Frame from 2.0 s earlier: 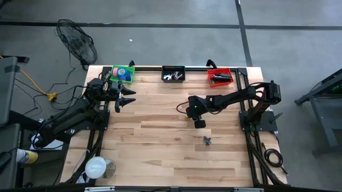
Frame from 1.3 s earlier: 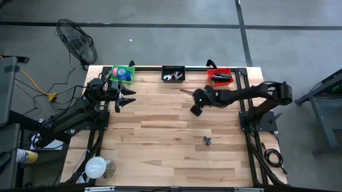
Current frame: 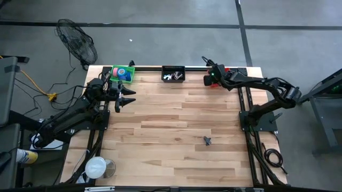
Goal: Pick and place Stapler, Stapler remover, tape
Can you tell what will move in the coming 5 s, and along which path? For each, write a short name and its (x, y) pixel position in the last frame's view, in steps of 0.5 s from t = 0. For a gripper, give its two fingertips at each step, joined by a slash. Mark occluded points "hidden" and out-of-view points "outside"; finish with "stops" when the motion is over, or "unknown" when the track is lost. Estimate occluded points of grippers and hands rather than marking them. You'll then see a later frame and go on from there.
robot's right gripper: (214, 77)/(217, 76) (213, 78)/(219, 76) (208, 89)/(213, 88) (201, 108)/(206, 105) (196, 123)/(199, 120) (198, 130)/(202, 127) (204, 137)/(208, 133) (205, 141)/(211, 136) (210, 144)/(212, 141) (208, 139)/(209, 138) (181, 110)/(182, 109)

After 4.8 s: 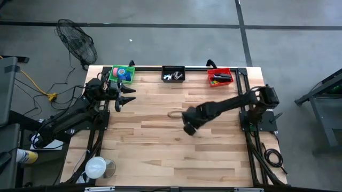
robot's left gripper: (136, 91)/(136, 97) (136, 91)/(136, 97) (136, 92)/(136, 99) (136, 93)/(136, 99) (136, 93)/(136, 100) (136, 90)/(136, 97) (134, 83)/(135, 90) (136, 90)/(136, 96) (135, 95)/(135, 101) (134, 102)/(133, 108) (136, 107)/(136, 114)
robot's right gripper: (195, 125)/(197, 123) (170, 83)/(171, 82) (175, 71)/(177, 70) (175, 71)/(178, 70) (172, 75)/(176, 71) (187, 101)/(189, 95) (206, 104)/(207, 98) (212, 103)/(213, 97) stops

